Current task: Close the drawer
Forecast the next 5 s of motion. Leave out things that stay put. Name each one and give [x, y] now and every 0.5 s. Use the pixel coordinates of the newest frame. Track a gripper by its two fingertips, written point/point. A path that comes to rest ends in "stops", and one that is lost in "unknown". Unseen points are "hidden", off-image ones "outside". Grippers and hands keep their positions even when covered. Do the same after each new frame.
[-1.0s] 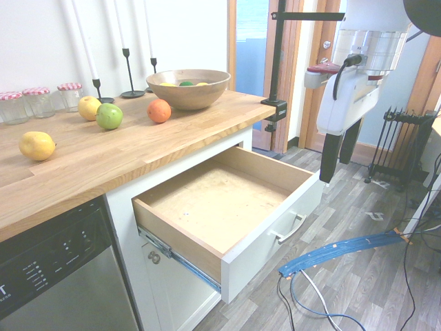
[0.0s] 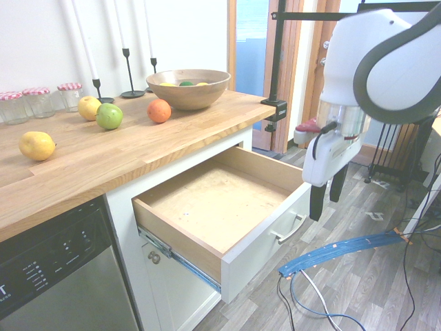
wooden drawer with white front: [227, 205] [226, 205] [225, 205] [223, 203] [223, 203] [222, 203] [220, 202] [210, 198] [195, 191] [180, 183] [170, 178]
gripper: [332, 199]/[316, 215] [320, 224]/[305, 240] [305, 226]/[291, 242] [303, 226]/[289, 241] [299, 229]/[290, 240] [297, 233]/[292, 238] [293, 235]/[293, 235] [278, 227]/[278, 227] [253, 212]/[253, 212] [232, 206]/[232, 206] [220, 195]/[220, 195]

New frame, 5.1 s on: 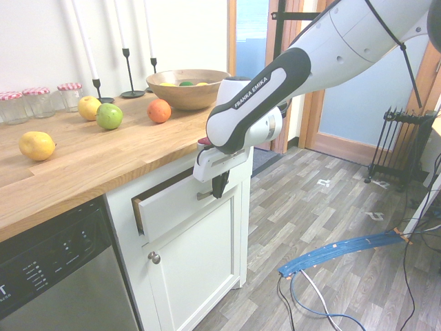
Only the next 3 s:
gripper: [218, 194]/[218, 194] [213, 192]/[213, 192] [214, 194]/[214, 194] [238, 182]/[238, 182] [281, 180]/[281, 180] [301, 183]/[301, 183] [302, 183]/[302, 183]

